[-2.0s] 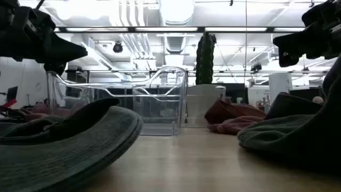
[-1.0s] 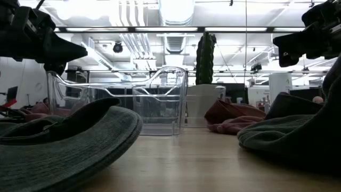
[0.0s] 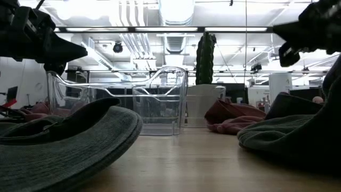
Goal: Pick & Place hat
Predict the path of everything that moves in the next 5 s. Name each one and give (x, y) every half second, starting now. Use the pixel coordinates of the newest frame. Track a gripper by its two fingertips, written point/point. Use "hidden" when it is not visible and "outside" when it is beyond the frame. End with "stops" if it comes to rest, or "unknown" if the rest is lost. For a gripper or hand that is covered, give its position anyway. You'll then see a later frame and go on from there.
red baseball cap: (245, 118) (245, 118) (245, 118) (245, 118) (245, 118) (245, 118) (244, 118) (251, 112) (255, 87) (219, 52) (197, 45)
robot's left gripper: (86, 51)/(85, 48) (87, 50)/(86, 47) (87, 48)/(87, 45) (87, 47)/(87, 43) (88, 49)/(88, 46) (88, 49)/(88, 45) (88, 47)/(88, 44) (88, 47)/(88, 44) (88, 48)/(88, 44) (88, 48)/(88, 44) (87, 38)/(87, 35)
robot's right gripper: (273, 27)/(273, 27) (270, 12)/(270, 12) (244, 25)/(245, 29) (302, 58)/(315, 66) (312, 87)/(328, 93) (315, 110)/(330, 115) (303, 121)/(315, 126) (291, 105)/(291, 105) (287, 67)/(287, 67) (254, 36)/(255, 36) (235, 37)/(235, 37)

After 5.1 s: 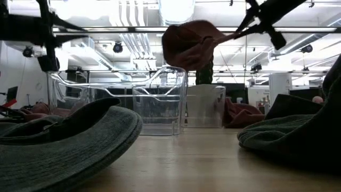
red baseball cap: (194, 45) (178, 70) (172, 88) (173, 100) (179, 112) stops
robot's left gripper: (87, 32)/(86, 28) (81, 10)/(81, 7) (79, 4)/(78, 1) stops
robot's right gripper: (231, 39)/(232, 39) (213, 63)/(213, 64) (203, 78)/(204, 78) (198, 82)/(202, 88) (192, 56)/(202, 69) (213, 64)/(226, 74) (219, 69)/(232, 78) (237, 81)/(253, 87) (266, 85)/(283, 88) (269, 100)/(287, 107) (272, 110)/(287, 120)

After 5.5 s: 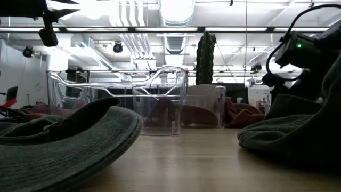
red baseball cap: (180, 114) (180, 114) (174, 114) (169, 114) (165, 114) stops
red baseball cap: (250, 114) (250, 114) (244, 105) (237, 95) (230, 84) (219, 64) (204, 49) (184, 52) (157, 52) (151, 62) (159, 79)
clear plastic bin: (179, 107) (179, 107) (174, 107) (168, 107) (164, 107) stops
clear plastic bin: (117, 105) (117, 105) (117, 105) (117, 105) (117, 105) (117, 105) (117, 105) (117, 105) (109, 105) (103, 105) (100, 105)
robot's left gripper: (79, 6)/(78, 2) (79, 6)/(78, 2) (79, 6)/(78, 3) (79, 7)/(78, 4) (79, 7)/(78, 4) (79, 7)/(78, 4) (79, 9)/(79, 6) (79, 9)/(78, 5) (79, 8)/(78, 5) (78, 12)/(78, 8) (77, 15)/(77, 12)
robot's right gripper: (270, 116)/(283, 127) (272, 120)/(278, 125) (269, 116)/(269, 116) (270, 97)/(270, 97) (262, 65)/(262, 66) (252, 51)/(252, 51) (240, 40)/(240, 40) (225, 53)/(225, 53) (189, 63)/(189, 64) (182, 59)/(182, 60) (194, 57)/(194, 58)

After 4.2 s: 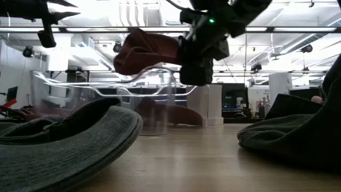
red baseball cap: (147, 52) (155, 69) (163, 86) (167, 96) stops
robot's left gripper: (78, 10)/(78, 6) (78, 13)/(77, 10) (77, 16)/(77, 13) stops
robot's right gripper: (178, 62)/(178, 62) (190, 57)/(190, 58) (194, 56)/(196, 61) (188, 40)/(194, 50) (190, 48)/(196, 56) (183, 39)/(188, 47) stops

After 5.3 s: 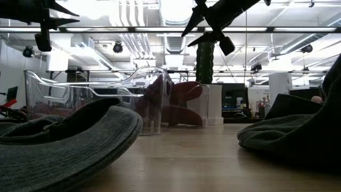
red baseball cap: (165, 114) (165, 114) (165, 114) (165, 114) (165, 114) (165, 114) (165, 114) (165, 114) (168, 115) (172, 115) (172, 115)
red baseball cap: (167, 96) (167, 96) (167, 96) (167, 96) (167, 96) (167, 96) (167, 96) (167, 95) (167, 86) (168, 72) (176, 86)
clear plastic bin: (164, 107) (164, 107) (164, 107) (164, 107) (164, 107) (164, 107) (164, 107) (164, 107) (166, 107) (171, 107) (171, 107)
robot's left gripper: (77, 18)/(77, 14) (77, 19)/(77, 16) (83, 6)/(82, 3) (83, 2)/outside (84, 4)/outside (84, 4)/outside stops
robot's right gripper: (182, 37)/(187, 46) (182, 37)/(187, 46) (182, 39)/(188, 46) (170, 16)/(173, 26) (177, 14)/(181, 23) (183, 48)/(184, 51) (182, 70)/(180, 67) (187, 85)/(183, 82) (185, 84)/(185, 84) (183, 64)/(184, 64) (188, 74)/(190, 74)

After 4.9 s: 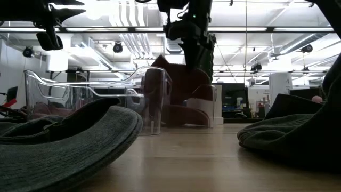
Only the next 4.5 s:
red baseball cap: (176, 82) (174, 99) (173, 103) stops
robot's left gripper: (84, 6)/(84, 2) (84, 6)/(84, 2) (85, 9)/(84, 5) outside (89, 4)/(90, 1) (107, 26)/(112, 19) (106, 58)/(114, 54) (105, 86)/(112, 85) (102, 107)/(109, 107) (99, 117)/(105, 118)
robot's right gripper: (189, 74)/(190, 74) (177, 58)/(184, 62) (151, 34)/(160, 41) (145, 26)/(154, 35) (151, 24)/(158, 33) outside outside outside stops

